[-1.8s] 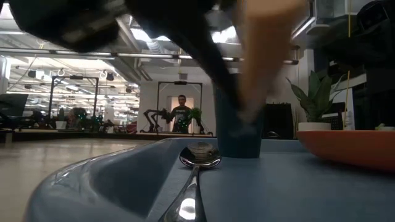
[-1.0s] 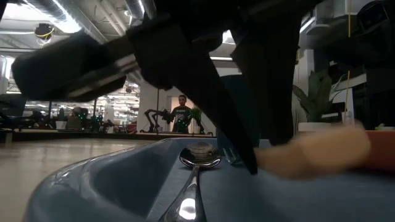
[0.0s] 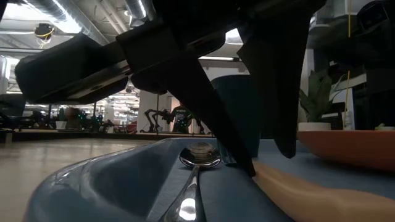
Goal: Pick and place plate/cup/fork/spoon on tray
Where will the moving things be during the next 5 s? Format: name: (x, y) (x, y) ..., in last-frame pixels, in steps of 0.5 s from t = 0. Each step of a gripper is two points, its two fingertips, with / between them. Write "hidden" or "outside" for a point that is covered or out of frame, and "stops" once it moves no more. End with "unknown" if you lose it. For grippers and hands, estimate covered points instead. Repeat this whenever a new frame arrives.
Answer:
robot's left gripper: (255, 163)/(285, 149) (253, 58)/(277, 44) (237, 1)/outside (191, 34)/(185, 37) (187, 33)/(182, 33) (177, 56)/(175, 55) (169, 65)/(168, 63) (146, 67)/(144, 65) (145, 52)/(144, 49) (137, 54)/(136, 51) (126, 60)/(123, 56)

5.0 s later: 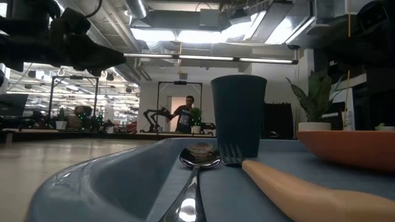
robot's left gripper: (126, 60)/(123, 56) (125, 61)/(122, 60) (120, 71)/(117, 70) (107, 72)/(102, 70) (104, 54)/(99, 51) (105, 60)/(102, 55) stops
robot's right gripper: (325, 51)/(318, 55) (325, 51)/(318, 55) (325, 51)/(318, 55) (325, 51)/(318, 55) (325, 51)/(318, 55) (325, 51)/(318, 55) (325, 51)/(318, 55) (325, 51)/(318, 55) (325, 52)/(317, 55) (327, 35)/(320, 40) (331, 51)/(323, 54)

